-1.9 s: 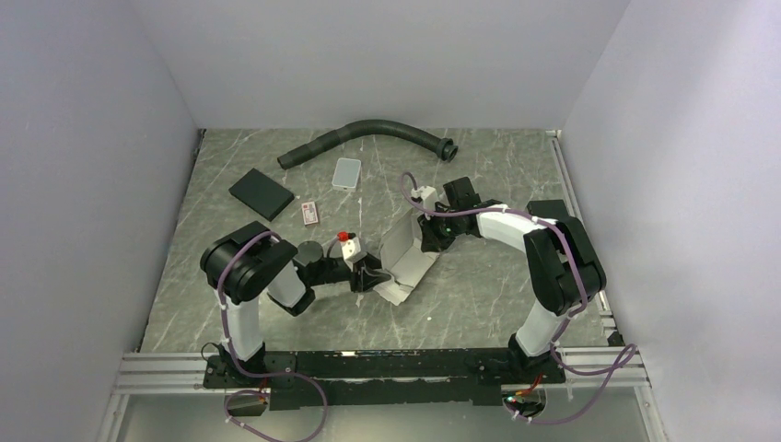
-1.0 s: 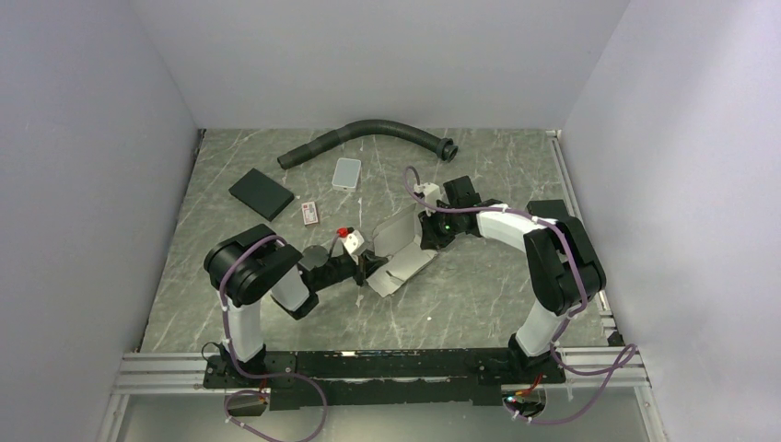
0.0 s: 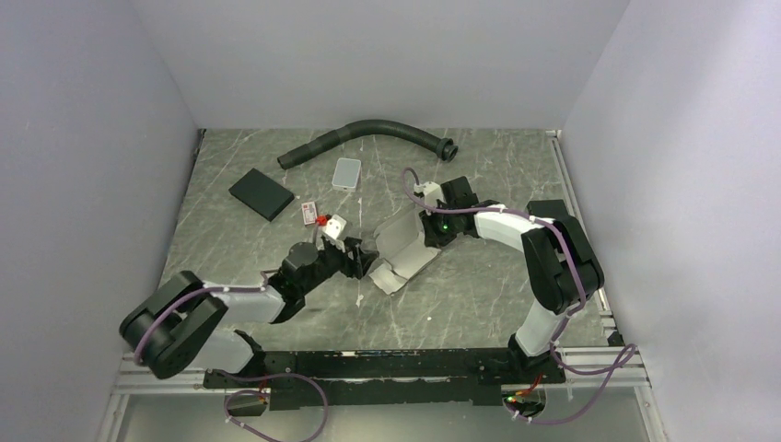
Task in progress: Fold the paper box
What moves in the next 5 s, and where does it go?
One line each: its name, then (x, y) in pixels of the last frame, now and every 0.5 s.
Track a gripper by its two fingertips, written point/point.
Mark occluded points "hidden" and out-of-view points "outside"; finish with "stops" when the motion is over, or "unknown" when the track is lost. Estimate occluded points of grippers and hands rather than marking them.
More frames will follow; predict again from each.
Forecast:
robot's left gripper: (362, 241)/(378, 252) (346, 270)/(364, 270) (350, 288)/(362, 282) (372, 287)/(378, 283) (376, 275)/(376, 275) (362, 260)/(362, 260) (355, 254)/(355, 254) (352, 251)/(352, 251) (353, 250)/(353, 250) (365, 246)/(366, 246) (372, 250)/(374, 249)
robot's right gripper: (426, 243)/(428, 242) (420, 242)/(434, 231) (423, 234)/(440, 206) (422, 244)/(433, 219) (422, 250)/(430, 227) (430, 234)/(440, 207) (422, 223)/(428, 201) (411, 229)/(411, 227) stops

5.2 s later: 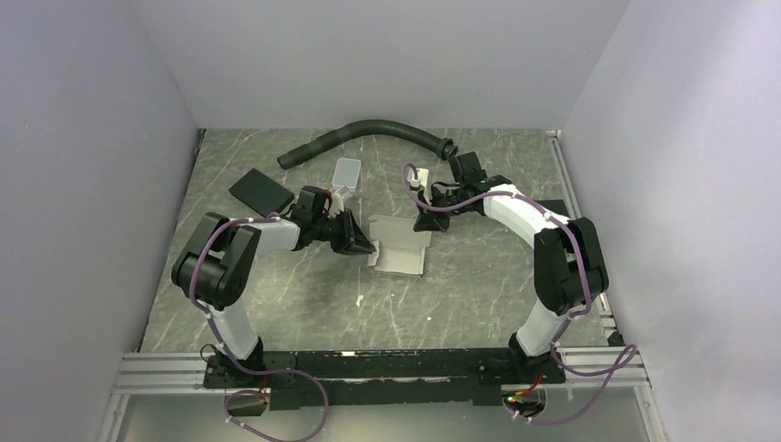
grey paper box: (399, 245) (399, 245) (398, 245) (398, 244) (398, 245) (398, 245) (398, 244) (389, 240) (382, 234) stops
robot's left gripper: (372, 250)/(374, 249) (367, 252)/(369, 251) (361, 256)/(365, 255) (368, 255)/(373, 254) (370, 258)/(376, 257) (369, 259)/(374, 258) (371, 257)/(373, 257) (360, 251)/(362, 251) (351, 246)/(356, 246) (350, 244)/(352, 244) (351, 242)/(351, 242)
robot's right gripper: (414, 229)/(414, 228) (414, 229)/(414, 228) (413, 228)/(413, 228) (413, 228)/(413, 227) (412, 228)/(412, 228) (412, 230)/(412, 230) (408, 229)/(411, 219) (420, 218)/(433, 199) (415, 227)/(430, 212) (411, 232)/(426, 217) (410, 236)/(425, 222)

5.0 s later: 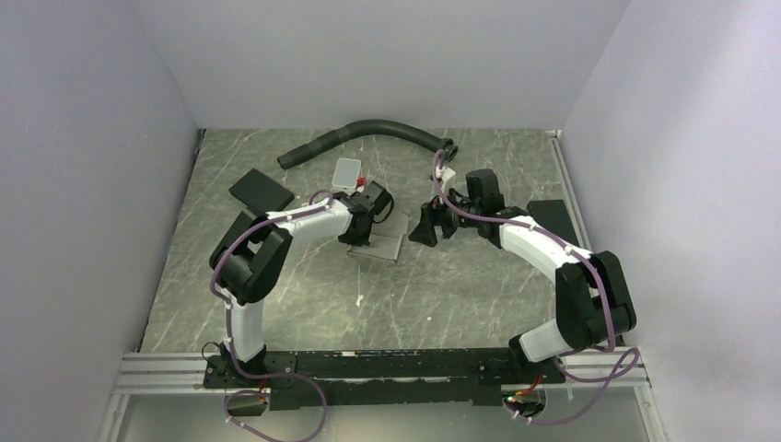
robot's right gripper: (410, 236)/(425, 222) (410, 238)/(426, 224) (410, 238)/(426, 225) (410, 239)/(425, 226) (405, 239)/(421, 229) (399, 240)/(416, 234) (400, 251)/(406, 227) (392, 268)/(393, 246) (392, 266)/(393, 259) stops

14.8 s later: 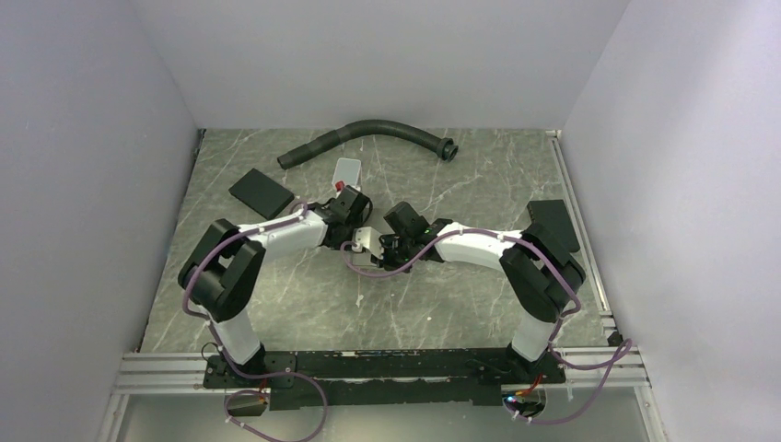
small red and white card pack: (310, 212) (310, 212) (310, 212) (310, 212) (310, 212) (310, 212) (310, 212) hidden (310, 214) (309, 219) (337, 240)
robot's left gripper: (347, 247)/(357, 247) (352, 250)/(352, 250) (347, 250)/(355, 251) (349, 254)/(351, 254) (347, 255)/(352, 255) (346, 243)/(358, 243) (328, 238)/(355, 239) (295, 231)/(320, 223) (301, 219)/(318, 215) (304, 219)/(314, 217) (324, 245)/(335, 245)
robot's right gripper: (385, 269)/(386, 268) (386, 269)/(386, 268) (386, 270)/(386, 268) (385, 270)/(385, 268) (385, 272)/(385, 267) (381, 277)/(383, 255) (394, 274)/(390, 251) (426, 248)/(428, 224) (425, 250)/(427, 228) stops

